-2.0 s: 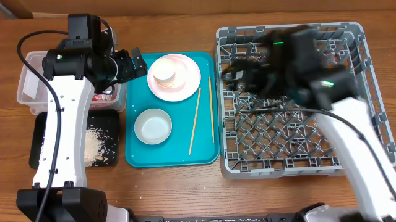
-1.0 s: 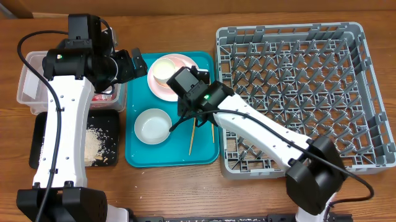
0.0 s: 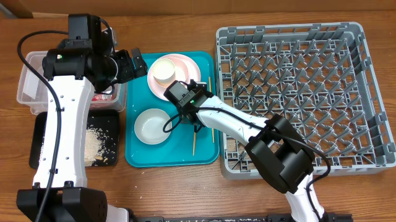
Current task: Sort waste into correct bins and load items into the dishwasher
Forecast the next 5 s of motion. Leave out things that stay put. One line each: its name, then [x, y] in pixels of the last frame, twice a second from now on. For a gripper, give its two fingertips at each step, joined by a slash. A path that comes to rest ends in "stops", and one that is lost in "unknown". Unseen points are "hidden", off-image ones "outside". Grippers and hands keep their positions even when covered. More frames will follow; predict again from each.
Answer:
wooden chopstick: [196, 122] [205, 114] [216, 105] [230, 98] [238, 98] stops
robot's right gripper: [197, 115]/[198, 115] [202, 113]/[202, 113] [212, 92]/[212, 92] [232, 86]/[232, 86] [240, 89]/[240, 89] [243, 93]/[243, 93] [240, 93]/[245, 93] [234, 93]/[242, 93] [214, 93]/[227, 92] [195, 95]/[208, 94] [198, 106]/[210, 105]

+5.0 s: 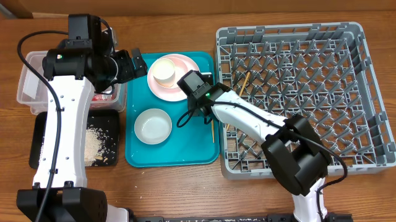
wooden chopstick: [212, 110] [210, 110] [204, 110] [203, 107] [215, 97] [233, 92] [236, 96] [233, 101] stops
robot's left gripper: [117, 79]/[146, 66] [117, 79]/[146, 66] [117, 79]/[146, 66] [117, 79]/[146, 66] [117, 79]/[146, 66] [117, 79]/[146, 66] [117, 79]/[146, 66] [117, 79]/[146, 66] [117, 79]/[146, 66] [117, 79]/[146, 66] [94, 80]/[123, 63]
robot's right gripper: [198, 106]/[210, 105] [200, 108]/[214, 107] [201, 111]/[208, 110] [205, 113]/[206, 113] [213, 91]/[214, 91] [239, 83]/[239, 83] [238, 94]/[238, 94] [232, 95]/[241, 95] [214, 88]/[223, 88] [185, 83]/[197, 79] [159, 125]/[171, 118]

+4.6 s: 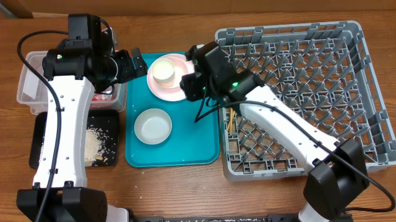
pale grey bowl: [153, 126] [153, 126] [154, 125] [180, 121] [211, 107] [229, 111] [238, 126] [242, 136] [242, 136] [242, 138] [242, 139]
robot's left gripper: [117, 79]/[146, 66] [75, 87]/[102, 67] [56, 96]/[80, 72] stops
robot's right gripper: [182, 87]/[194, 83] [150, 137]/[161, 128] [150, 148]/[157, 137] [163, 145]/[164, 145] [176, 118]/[176, 118] [243, 101]/[243, 101] [240, 121]/[240, 121] [245, 128]/[245, 128] stops

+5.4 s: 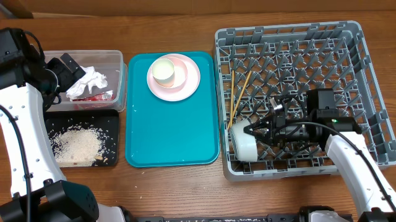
pale grey bowl: [243, 141] [255, 142] [264, 148] [268, 150] [270, 149] [271, 147] [269, 145] [270, 146] [270, 146] hidden hidden
robot's right gripper: [245, 131]/[245, 131] [252, 125]/[252, 126] [265, 121]/[268, 126] [272, 120]/[278, 127] [290, 102]/[294, 104] [269, 148]/[269, 148] [286, 140]/[286, 140] [234, 57]/[246, 55] [160, 66]/[171, 56] [151, 82]/[159, 70] [161, 82]/[166, 74]

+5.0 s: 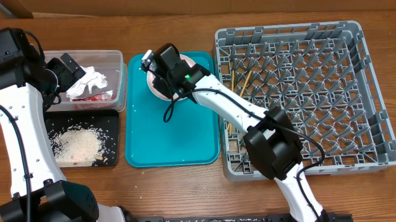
cream cup: hidden hidden hidden [176, 65] [242, 78] [239, 102] [245, 107] [244, 104] [244, 105] [242, 108] [248, 109]
robot's right gripper: [161, 82]/[166, 74] [164, 80]/[167, 77] [166, 79]/[166, 79] [173, 68]/[173, 68] [245, 75]/[245, 75] [249, 97]/[249, 98] [255, 101]/[255, 101] [255, 99]/[255, 99] [253, 100]/[253, 100] [250, 99]/[251, 100] [258, 99]/[260, 101]

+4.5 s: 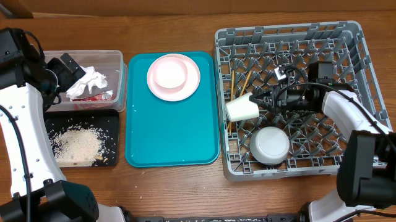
cream cup: [242, 108] [248, 109] [254, 111] [255, 111] [256, 112] [257, 113] [257, 113] [257, 113] hidden hidden hidden
robot's right gripper: [250, 99]/[251, 100] [258, 99]/[260, 101] [278, 93]/[282, 98] [245, 98]/[245, 98] [259, 108]/[260, 108] [266, 112]/[266, 112] [251, 68]/[252, 68] [170, 54]/[179, 49] [166, 84]/[175, 75] [162, 86]/[170, 77] [160, 93]/[166, 86]

